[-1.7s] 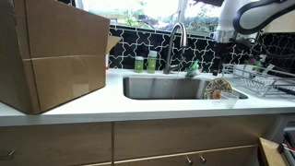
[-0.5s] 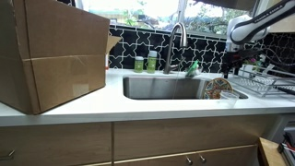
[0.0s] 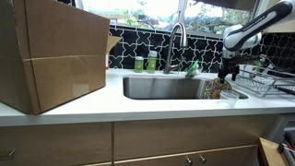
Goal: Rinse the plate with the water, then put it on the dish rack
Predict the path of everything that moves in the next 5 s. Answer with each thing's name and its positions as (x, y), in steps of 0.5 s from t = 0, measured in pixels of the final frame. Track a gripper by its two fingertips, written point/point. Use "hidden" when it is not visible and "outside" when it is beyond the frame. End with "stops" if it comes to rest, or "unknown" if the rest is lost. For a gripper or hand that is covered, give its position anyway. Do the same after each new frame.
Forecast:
colorful patterned plate: (218, 93) (218, 93) (218, 93) (218, 93) (218, 93) (218, 93) (217, 93) (217, 93) (221, 91) (223, 92) (225, 94)
gripper: (233, 81)/(223, 84) (231, 81)/(222, 84) (229, 83)/(221, 87) (228, 84)/(222, 87) (227, 84)/(222, 86) (226, 85)/(223, 86) (223, 85)/(222, 85) (222, 85)/(222, 85) (225, 83)/(224, 83) (227, 82)/(226, 83) (227, 86)/(226, 86)

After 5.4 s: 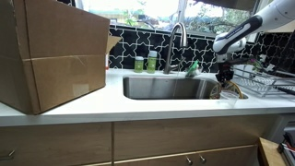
colorful patterned plate: (226, 96) (226, 96) (226, 96) (224, 96) (223, 96) (222, 95) (221, 93) (219, 92) (210, 89) (204, 87) (200, 86)
gripper: (228, 86)/(224, 87) (228, 86)/(224, 87) (229, 86)/(221, 89) (228, 89)/(226, 89) (226, 89)/(225, 89) (229, 87)/(228, 88) (232, 85)/(231, 85) (226, 86)/(225, 86) (218, 83)/(217, 83) (214, 82)/(213, 82) (213, 82)/(212, 82)

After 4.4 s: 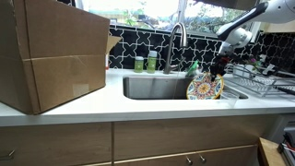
colorful patterned plate: (205, 87) (201, 86) (196, 85) (192, 81) (191, 78) (190, 75) stops
gripper: (214, 82)/(213, 82) (214, 83)/(213, 82) (206, 81)/(205, 80) (203, 78)/(202, 77) (202, 76)/(202, 75) (200, 74)/(200, 73) (200, 73)/(200, 72) (200, 72)/(200, 71) (203, 72)/(202, 71) (202, 72)/(201, 71) (200, 73)/(200, 72)

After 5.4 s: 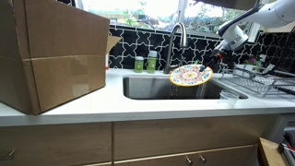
colorful patterned plate: (191, 75) (191, 77) (194, 78) (197, 77) (212, 68) (220, 63) (227, 59) (241, 49) (260, 44) (270, 52) (268, 57)
gripper: (202, 73)/(201, 72) (202, 74)/(201, 73) (205, 75)/(204, 74) (207, 73)/(206, 72) (222, 63)/(221, 62) (230, 56)/(229, 55) (231, 56)/(230, 55) (252, 40)/(250, 40) (272, 34)/(270, 34) (278, 41)/(277, 42) (276, 46)/(275, 46)

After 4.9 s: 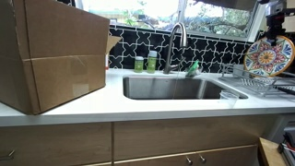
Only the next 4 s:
colorful patterned plate: (269, 57) (264, 60) (262, 63) (261, 66) (263, 67) (264, 69) (266, 69) (266, 69) (268, 70)
gripper: (276, 46)/(275, 46) (271, 49)/(270, 49) (267, 52)/(266, 53) (266, 55)/(265, 55) (266, 55)/(265, 55) (268, 56)/(265, 57) (270, 55)/(260, 57) (270, 53)/(259, 56) (274, 48)/(262, 51)

